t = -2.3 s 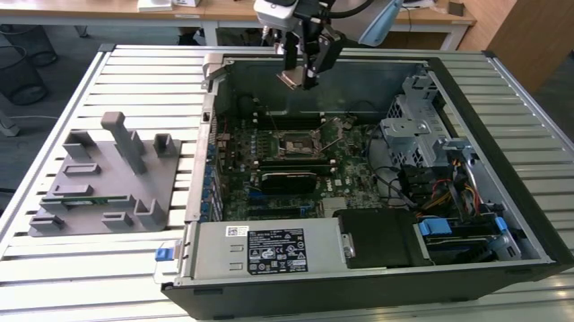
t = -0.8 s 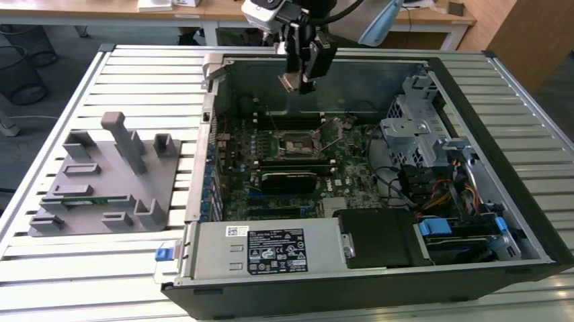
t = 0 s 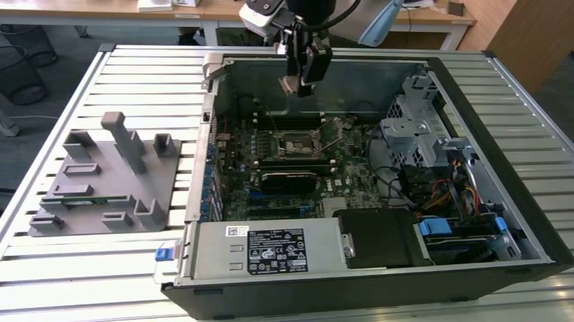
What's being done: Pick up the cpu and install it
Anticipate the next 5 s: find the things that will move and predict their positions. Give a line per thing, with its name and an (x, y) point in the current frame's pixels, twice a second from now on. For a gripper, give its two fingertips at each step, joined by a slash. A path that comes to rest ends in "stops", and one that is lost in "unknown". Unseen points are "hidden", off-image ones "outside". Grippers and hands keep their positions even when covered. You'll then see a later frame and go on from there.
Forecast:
silver square CPU: (297, 85) (297, 88) (297, 91) (297, 94) (297, 97) (297, 99) (297, 99) (296, 101) (296, 103) stops
robot gripper: (292, 76)/(304, 97) (293, 79)/(303, 100) (294, 82)/(302, 103) (294, 85)/(302, 106) (295, 88)/(301, 110) (295, 90)/(300, 111) (295, 90)/(300, 112) (295, 92)/(300, 113) (295, 94)/(299, 115) stops

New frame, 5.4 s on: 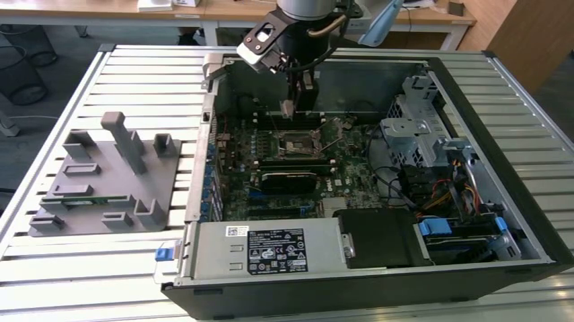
silver square CPU: (296, 107) (296, 110) (296, 112) (296, 114) (296, 116) (297, 118) (297, 119) (297, 119) (297, 120) (297, 122) (297, 124)
robot gripper: (295, 98)/(299, 119) (295, 101)/(299, 121) (295, 103)/(299, 123) (295, 105)/(299, 125) (295, 107)/(299, 127) (296, 109)/(300, 129) (296, 110)/(300, 130) (296, 110)/(300, 131) (296, 111)/(300, 131) (296, 113)/(300, 134) (296, 116)/(300, 136)

